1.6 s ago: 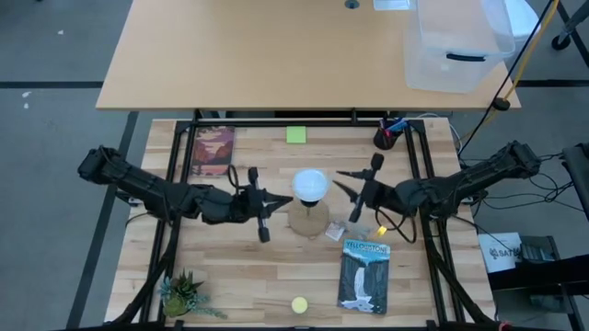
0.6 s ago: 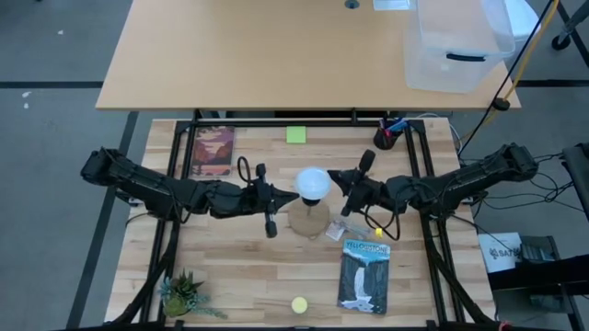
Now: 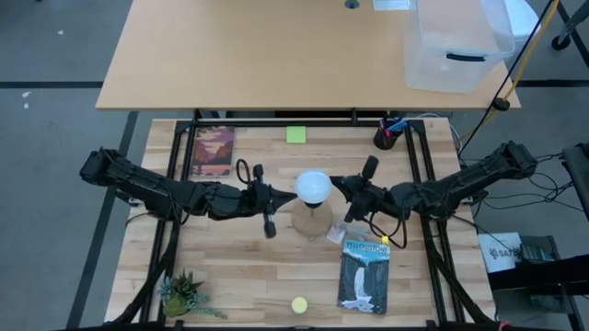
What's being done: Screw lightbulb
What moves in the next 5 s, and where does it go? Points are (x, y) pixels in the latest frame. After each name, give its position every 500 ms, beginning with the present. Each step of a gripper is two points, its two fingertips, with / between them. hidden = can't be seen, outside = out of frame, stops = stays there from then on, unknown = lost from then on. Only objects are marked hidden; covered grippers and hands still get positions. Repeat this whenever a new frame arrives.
robot's left gripper: (299, 192)/(299, 192) (297, 183)/(297, 183) (297, 178)/(297, 178) (286, 188)/(286, 188) (275, 195)/(275, 195) (279, 198)/(279, 198) (297, 205)/(297, 207) (300, 201)/(303, 213) stops
robot's right gripper: (329, 180)/(329, 180) (330, 186)/(330, 186) (329, 197)/(329, 197) (328, 210)/(328, 210) (339, 205)/(339, 205) (354, 191)/(354, 191) (338, 200)/(340, 191) (323, 203)/(327, 186) (309, 201)/(313, 184) (304, 199)/(306, 185) (303, 195)/(305, 185)

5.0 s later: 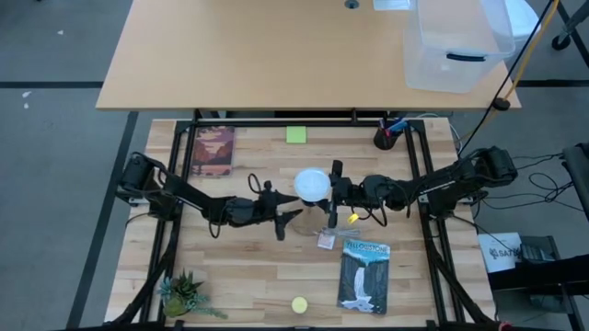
white globe lightbulb: (312, 185) (312, 185) (312, 185) (313, 188) (317, 193) (315, 191) (310, 179) (307, 171) (304, 166) stops
lamp with round wooden base and cord: (309, 213) (309, 213) (309, 213) (310, 215) (313, 218) (313, 216) (308, 209) (306, 203) (304, 200) stops
robot's left gripper: (301, 198)/(304, 210) (317, 199)/(322, 211) (320, 203)/(320, 205) (320, 205)/(321, 207) (323, 217)/(323, 219) (322, 217)/(322, 218) (316, 198)/(317, 200) (313, 190)/(314, 192) stops
robot's right gripper: (303, 195)/(305, 185) (303, 195)/(305, 184) (303, 195)/(305, 184) (304, 197)/(305, 186) (310, 208)/(310, 195) (318, 210)/(317, 192) (326, 200)/(327, 183) (317, 198)/(322, 185) (309, 191)/(317, 176) (303, 185)/(311, 170) (304, 178)/(312, 164)

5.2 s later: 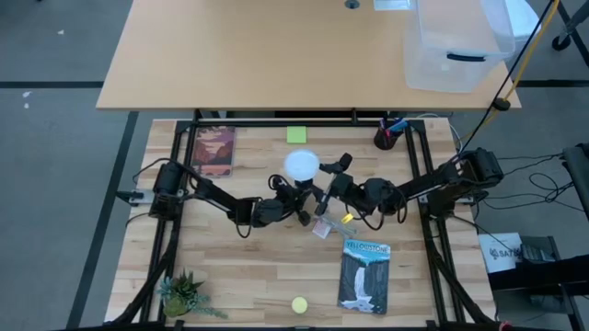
white globe lightbulb: (302, 165) (305, 170) (308, 175) (311, 177) (312, 176) (307, 170) (306, 168) (306, 171) (311, 182) (316, 199) (319, 196)
lamp with round wooden base and cord: (302, 199) (305, 202) (308, 205) (310, 208) (311, 209) (309, 206) (309, 205) (310, 206) (312, 212) (314, 222) (315, 222)
robot's left gripper: (312, 189)/(314, 190) (315, 194)/(316, 195) (318, 201)/(319, 202) (320, 207)/(321, 209) (320, 206)/(320, 207) (317, 198)/(318, 199) (317, 196)/(318, 198) (317, 198)/(318, 199) (319, 207)/(320, 208) (321, 221)/(321, 223) (321, 218)/(321, 220)
robot's right gripper: (302, 177)/(310, 162) (298, 179)/(303, 167) (307, 185)/(310, 172) (311, 189)/(312, 174) (324, 190)/(324, 171) (314, 192)/(317, 174) (304, 184)/(308, 170) (302, 183)/(304, 169) (304, 196)/(302, 182) (312, 215)/(306, 201) (315, 208)/(309, 189)

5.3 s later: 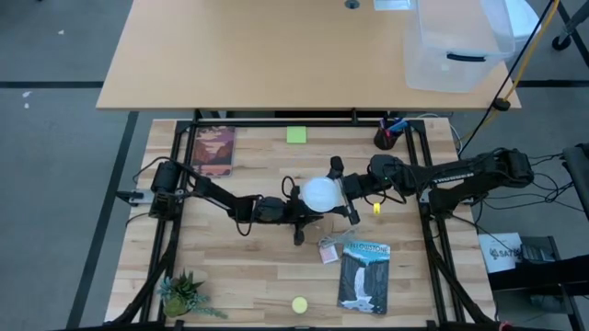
white globe lightbulb: (320, 194) (320, 186) (318, 186) (317, 182) (315, 178) (313, 174) (312, 170) (309, 167) stops
lamp with round wooden base and cord: (316, 221) (314, 214) (313, 213) (313, 212) (313, 210) (312, 208) (311, 205) (309, 203) stops
robot's left gripper: (321, 214)/(321, 215) (320, 204)/(320, 205) (319, 202)/(320, 204) (319, 203)/(320, 204) (319, 202)/(320, 203) (319, 201)/(319, 202) (316, 193)/(317, 195) (312, 185)/(313, 187) (311, 185)/(312, 187) (312, 188)/(313, 189) (313, 192)/(314, 194)
robot's right gripper: (318, 212)/(311, 190) (314, 202)/(310, 180) (313, 201)/(309, 179) (315, 203)/(312, 181) (317, 205)/(316, 180) (327, 196)/(335, 174) (317, 200)/(326, 177) (306, 185)/(318, 168) (300, 177)/(310, 164) (302, 175)/(307, 167) (303, 178)/(308, 169)

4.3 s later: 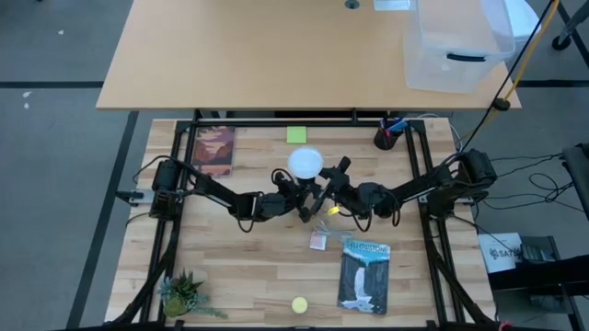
white globe lightbulb: (306, 163) (306, 167) (306, 171) (308, 175) (311, 181) (314, 182) (315, 180) (312, 175) stops
lamp with round wooden base and cord: (306, 200) (307, 200) (307, 201) (309, 204) (312, 210) (313, 212) (313, 211) (312, 208) stops
robot's left gripper: (312, 186)/(313, 188) (313, 190)/(314, 192) (316, 196)/(317, 197) (319, 205)/(320, 206) (321, 216)/(321, 218) (321, 213)/(321, 214) (321, 207)/(321, 209) (319, 200)/(320, 202) stops
robot's right gripper: (302, 174)/(307, 167) (301, 177)/(306, 169) (304, 182)/(307, 173) (308, 186)/(309, 176) (313, 194)/(310, 184) (321, 194)/(317, 176) (328, 187)/(328, 167) (332, 194)/(336, 175) (314, 191)/(321, 173) (301, 184)/(310, 166) (301, 180)/(309, 165)

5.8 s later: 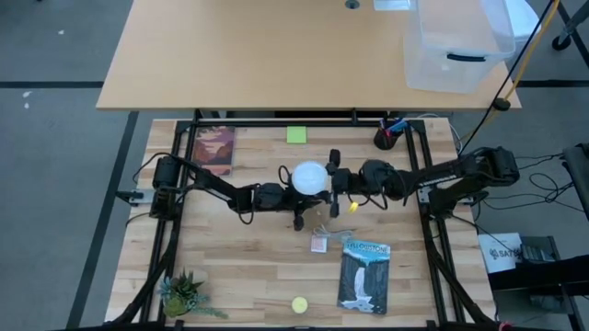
white globe lightbulb: (309, 178) (311, 184) (318, 183) (324, 184) (319, 184) (315, 175) (310, 165) (307, 157) (307, 158) (306, 160) (309, 163)
lamp with round wooden base and cord: (310, 207) (313, 211) (314, 211) (316, 212) (314, 212) (312, 208) (309, 201) stops
robot's left gripper: (320, 207)/(320, 209) (321, 213)/(321, 214) (321, 212)/(321, 214) (321, 210)/(321, 212) (321, 210)/(321, 212) (320, 204)/(321, 205) (314, 185)/(315, 187) (313, 182)/(314, 184) (313, 183)/(314, 184) (314, 186)/(315, 188) (317, 193)/(317, 194)
robot's right gripper: (303, 189)/(304, 177) (306, 195)/(304, 183) (314, 196)/(311, 176) (322, 197)/(318, 178) (329, 199)/(324, 175) (339, 196)/(337, 172) (313, 186)/(323, 165) (306, 177)/(317, 158) (301, 172)/(311, 153) (301, 171)/(306, 157) (301, 174)/(303, 161)

